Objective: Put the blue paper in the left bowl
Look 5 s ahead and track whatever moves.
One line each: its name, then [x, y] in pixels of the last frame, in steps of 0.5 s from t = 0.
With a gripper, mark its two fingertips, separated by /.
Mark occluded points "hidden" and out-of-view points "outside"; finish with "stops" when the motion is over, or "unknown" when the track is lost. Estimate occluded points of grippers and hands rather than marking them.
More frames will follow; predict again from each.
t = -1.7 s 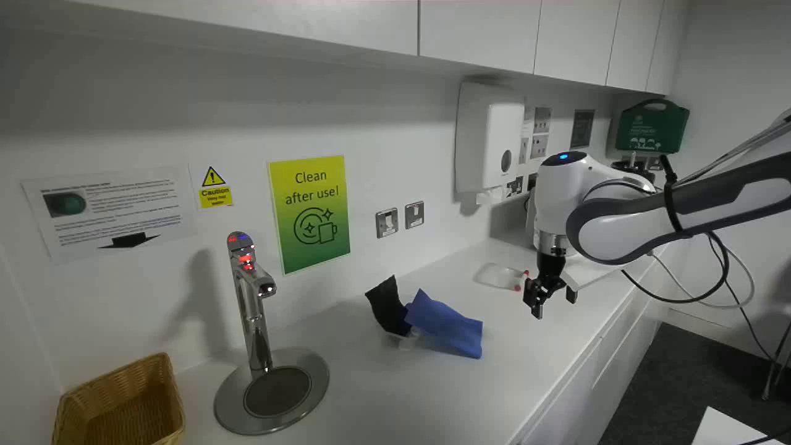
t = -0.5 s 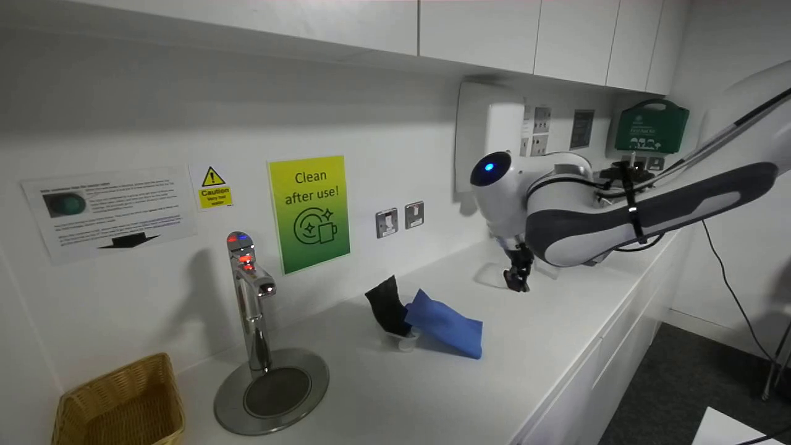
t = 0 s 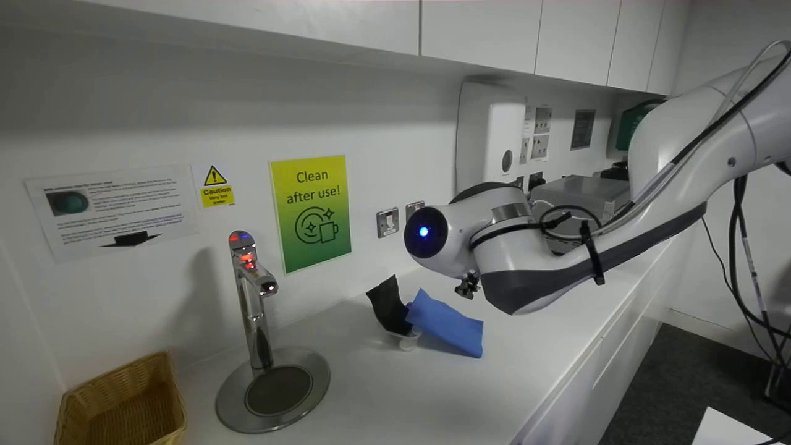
gripper: [486, 249]/[475, 285] [484, 247]/[473, 283] [482, 252]/[471, 289] [479, 269]/[470, 307] [469, 273]/[461, 310] [439, 283]/[434, 320] [418, 294]/[414, 331] [407, 300]/[404, 339] [405, 313]/[400, 353] [425, 330]/[418, 370] [460, 325]/[453, 367]

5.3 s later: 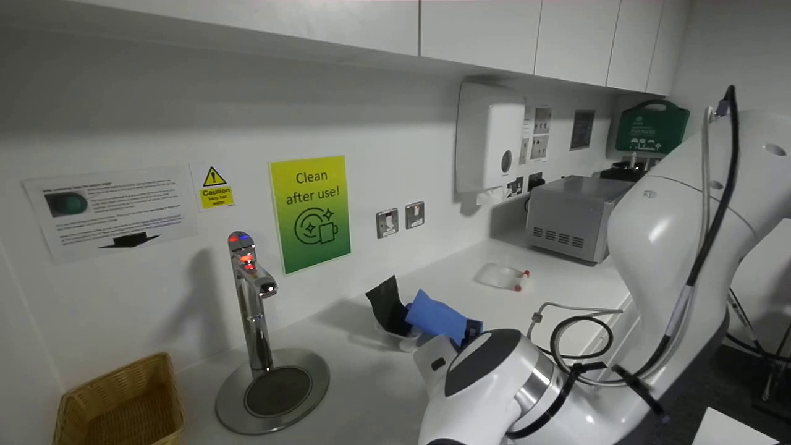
gripper: [470, 329]/[464, 371] [486, 312]/[483, 352] [485, 298]/[483, 336] [473, 286]/[469, 323] [464, 288]/[457, 323] [456, 294]/[448, 329] [447, 294]/[439, 329] [434, 300]/[426, 335] [430, 306]/[422, 340] [432, 310]/[422, 345] [438, 311]/[427, 345]

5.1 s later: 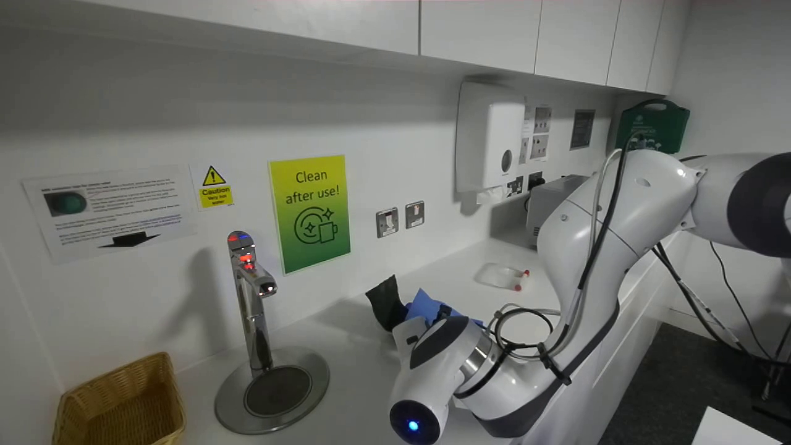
blue paper: [444, 324] [444, 323] [447, 319] [450, 318] [450, 318] [448, 319] [445, 316] [430, 323] [435, 318] [442, 312] [449, 307]
gripper: [442, 312]/[431, 345] [455, 304]/[444, 336] [461, 293]/[452, 318] [460, 299]/[457, 306] [458, 302]/[458, 303] [454, 304]/[454, 305] [450, 299]/[450, 300] [435, 309]/[435, 310] [435, 331]/[435, 333] [443, 311]/[443, 312] [464, 291]/[464, 291]

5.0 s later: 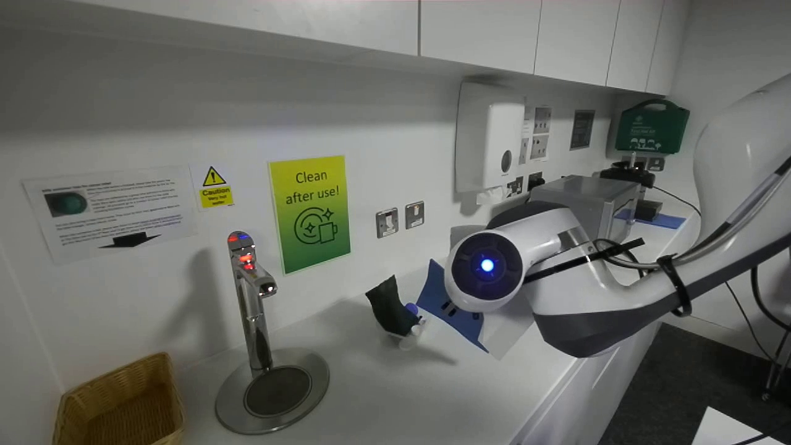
blue paper: [449, 307] [465, 327] [445, 313] [413, 294] [405, 310] [405, 318] [406, 323] [409, 323] [436, 336] [501, 321] [502, 306]
gripper: [464, 291]/[464, 291] [473, 298]/[472, 299] [451, 285]/[450, 286] [419, 270]/[418, 269] [416, 286]/[415, 286] [418, 300]/[417, 299] [417, 291]/[416, 291] [420, 294]/[419, 294] [452, 310]/[451, 310] [503, 287]/[502, 287] [510, 278]/[509, 278]

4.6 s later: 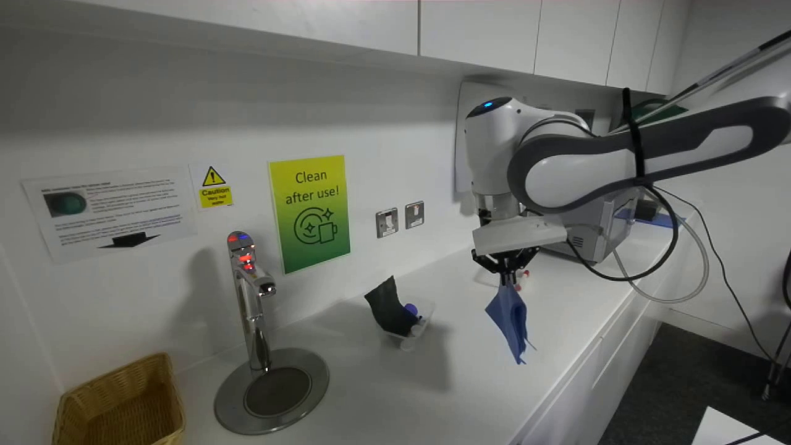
blue paper: [509, 319] [500, 302] [485, 288] [443, 294] [432, 309] [432, 320] [441, 328] [441, 327] [438, 320] [435, 314] [430, 310]
gripper: [508, 285]/[507, 285] [507, 275]/[506, 275] [480, 259]/[479, 260] [443, 270]/[442, 270] [435, 294]/[434, 294] [435, 303]/[434, 303] [447, 312]/[446, 312] [447, 313]/[446, 312] [446, 313]/[445, 313] [439, 296]/[438, 296] [434, 287]/[433, 286]

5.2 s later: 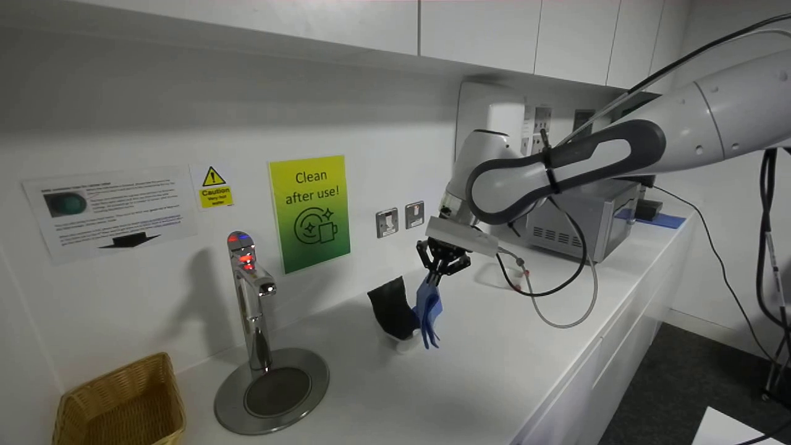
blue paper: [428, 310] [420, 313] [420, 316] [421, 318] [422, 319] [422, 311] [421, 308] [422, 303] [423, 297] [423, 290] [423, 288]
black paper: [393, 310] [393, 310] [393, 310] [393, 310] [394, 309] [395, 304] [397, 301] [400, 295] [404, 288] stops
clear plastic bowl: [403, 330] [403, 330] [404, 330] [404, 330] [405, 329] [408, 324] [410, 321] [415, 314] [420, 307] stops
gripper: [431, 285]/[430, 285] [428, 282]/[427, 282] [429, 289]/[428, 288] [430, 289]/[429, 289] [434, 292]/[433, 292] [432, 286]/[431, 286] [429, 284]/[428, 284] [429, 285]/[428, 284] [429, 280]/[428, 279] [428, 276]/[420, 271] [437, 277]/[414, 265]

